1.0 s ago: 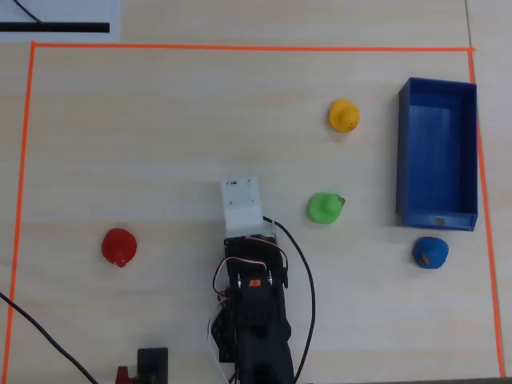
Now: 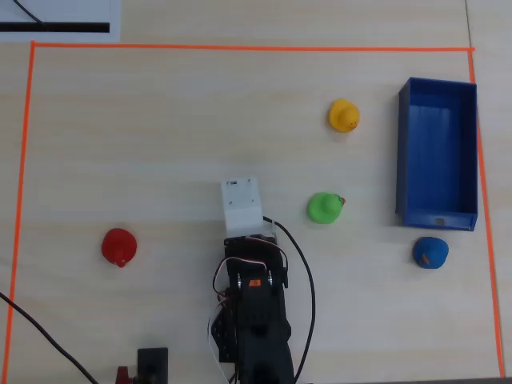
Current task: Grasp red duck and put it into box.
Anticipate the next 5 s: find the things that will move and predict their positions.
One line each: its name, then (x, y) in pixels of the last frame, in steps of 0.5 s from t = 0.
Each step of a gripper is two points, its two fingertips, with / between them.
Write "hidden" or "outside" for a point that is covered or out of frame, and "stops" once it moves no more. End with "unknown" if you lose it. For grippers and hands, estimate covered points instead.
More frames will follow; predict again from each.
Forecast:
black robot gripper: (243, 226)/(250, 226) (243, 226)/(250, 226) (243, 226)/(250, 226) (230, 228)/(239, 225) (163, 234)/(182, 220) (108, 241)/(136, 218) (102, 253)/(130, 226) (97, 266)/(125, 235) (104, 260)/(126, 236) (110, 234)/(131, 214) (221, 139)/(245, 139)

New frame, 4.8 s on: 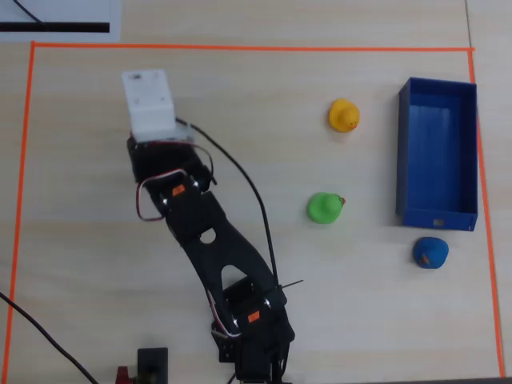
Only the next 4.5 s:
black robot gripper: (144, 146)/(170, 138) (337, 129)/(357, 139) (457, 126)/(472, 148) (450, 131)/(467, 153) (408, 126)/(430, 146) (355, 144)/(372, 157) (302, 162)/(315, 167) (266, 202)/(275, 203) (249, 226)/(256, 225) (243, 227)/(250, 226)

